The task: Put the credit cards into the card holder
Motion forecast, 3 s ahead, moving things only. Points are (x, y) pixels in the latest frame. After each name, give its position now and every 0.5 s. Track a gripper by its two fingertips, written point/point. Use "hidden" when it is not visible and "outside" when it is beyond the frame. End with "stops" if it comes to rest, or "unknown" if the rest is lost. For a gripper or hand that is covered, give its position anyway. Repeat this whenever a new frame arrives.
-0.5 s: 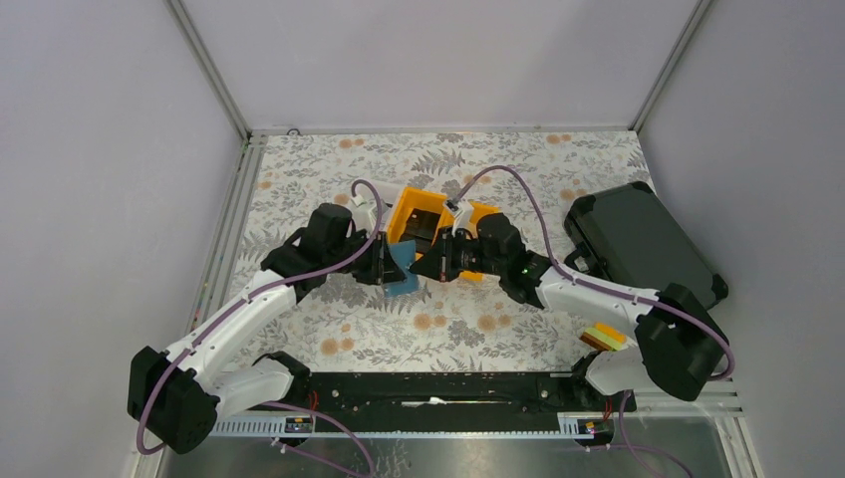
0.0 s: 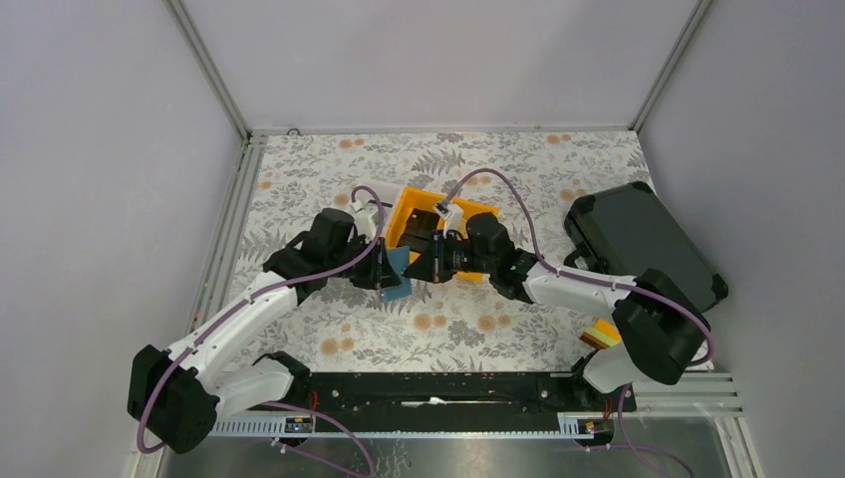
blue card holder: (395, 273) (388, 280) (392, 287) (403, 295) stops
robot's left gripper: (398, 282)/(402, 283) (392, 291)/(397, 292) (387, 297)/(392, 297) (410, 301)/(414, 301) (388, 302)/(417, 301) (328, 245)/(362, 233) (292, 244)/(331, 233)
robot's right gripper: (403, 273)/(403, 273) (396, 282)/(396, 282) (390, 287)/(390, 287) (413, 264)/(431, 255) (478, 252)/(509, 251) (515, 237)/(552, 241) (537, 223)/(576, 229)

